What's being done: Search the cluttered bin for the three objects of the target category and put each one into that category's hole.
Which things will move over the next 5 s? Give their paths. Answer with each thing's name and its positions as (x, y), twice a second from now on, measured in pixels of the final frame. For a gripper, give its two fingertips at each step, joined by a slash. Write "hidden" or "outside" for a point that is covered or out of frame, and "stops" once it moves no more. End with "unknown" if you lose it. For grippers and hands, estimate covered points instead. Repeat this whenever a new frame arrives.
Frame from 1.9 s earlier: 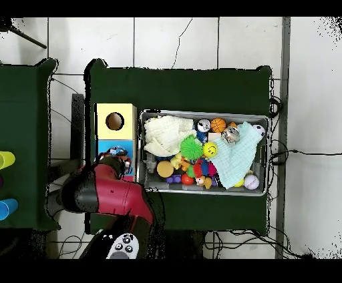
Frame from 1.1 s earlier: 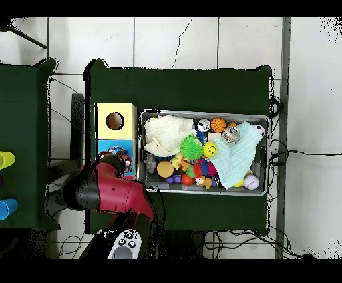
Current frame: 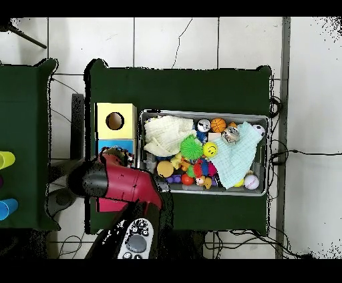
gripper: (126, 149)/(126, 149) (127, 148)/(127, 148) (125, 149)/(125, 149) (115, 161)/(115, 161) (117, 159)/(117, 159) (119, 160)/(119, 160) (121, 157)/(121, 157) (125, 151)/(125, 151) (125, 148)/(125, 148) (131, 137)/(131, 137) (161, 126)/(161, 126)

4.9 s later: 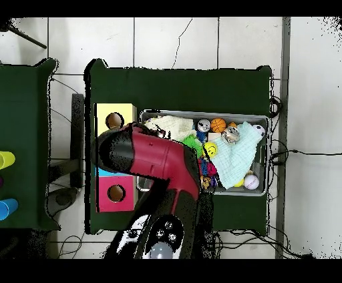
gripper: (157, 128)/(157, 128) (183, 118)/(183, 118) (185, 115)/(196, 116) (195, 119)/(206, 119) (213, 124)/(224, 125) (231, 131)/(243, 133) (242, 136)/(253, 138) (240, 140)/(250, 142) (233, 144)/(243, 146) (230, 147)/(235, 148) (231, 146)/(231, 146)

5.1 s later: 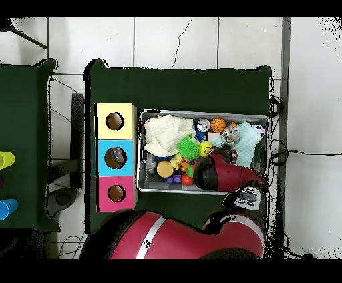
gripper: (229, 141)/(229, 141) (220, 131)/(220, 131) (208, 126)/(208, 126) (214, 138)/(214, 138) (218, 144)/(229, 145) (226, 141)/(237, 142) (231, 141)/(241, 142) (233, 148)/(243, 149) (235, 144)/(244, 145) (240, 141)/(240, 141) (230, 141)/(230, 141)

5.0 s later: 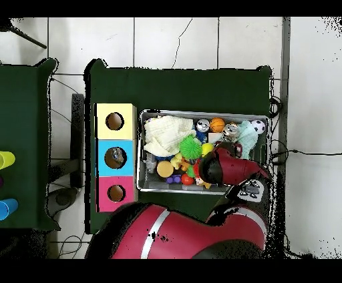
light blue cloth: (235, 151) (228, 149) (216, 143) (198, 146) (185, 152) (181, 158) (184, 160) stops
crushed silver can: (230, 132) (234, 126) stops
small soccer ball: (257, 127) (254, 132) (252, 137) stops
yellow smiley ball: (207, 150) (198, 150) hidden hidden hidden hidden hidden hidden hidden hidden hidden
gripper: (235, 140)/(235, 140) (223, 141)/(223, 141) (208, 138)/(208, 138) (190, 150)/(190, 150) (175, 160)/(175, 160) (176, 164)/(176, 164) (179, 159)/(179, 159) (174, 157)/(180, 159) (171, 157)/(181, 159) (166, 168)/(175, 171) (161, 170)/(171, 174)

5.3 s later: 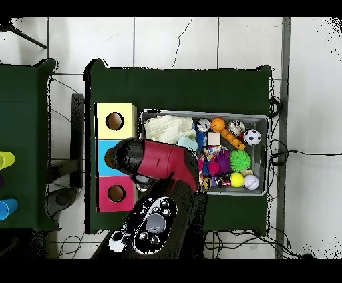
crushed silver can: (236, 128) (236, 128) (236, 128) (236, 128) (236, 128) (236, 128) (238, 127) (239, 127) (246, 128) (251, 128) (251, 129)
small soccer ball: (252, 137) (252, 137) (252, 137) (252, 137) (252, 137) (252, 137) (252, 139) (252, 139) (257, 141) (257, 145) hidden
gripper: (163, 167)/(174, 170) (171, 148)/(182, 150) (185, 135)/(195, 137) (207, 131)/(217, 132) (219, 137)/(228, 138) (227, 134)/(236, 136) (230, 131)/(240, 133) (231, 129)/(241, 130) (239, 133)/(249, 133) (231, 139)/(240, 140) (225, 146)/(235, 148)

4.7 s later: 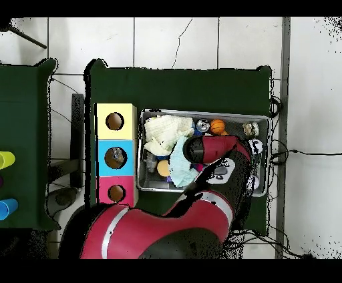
gripper: (224, 144)/(233, 145) (228, 145)/(237, 147) (224, 146)/(233, 148) (217, 151)/(227, 152) (215, 153)/(225, 153) (218, 152)/(227, 152) (224, 158)/(233, 158) (230, 151)/(239, 153) (231, 145)/(240, 148) (235, 150)/(244, 153) (240, 165)/(249, 170)

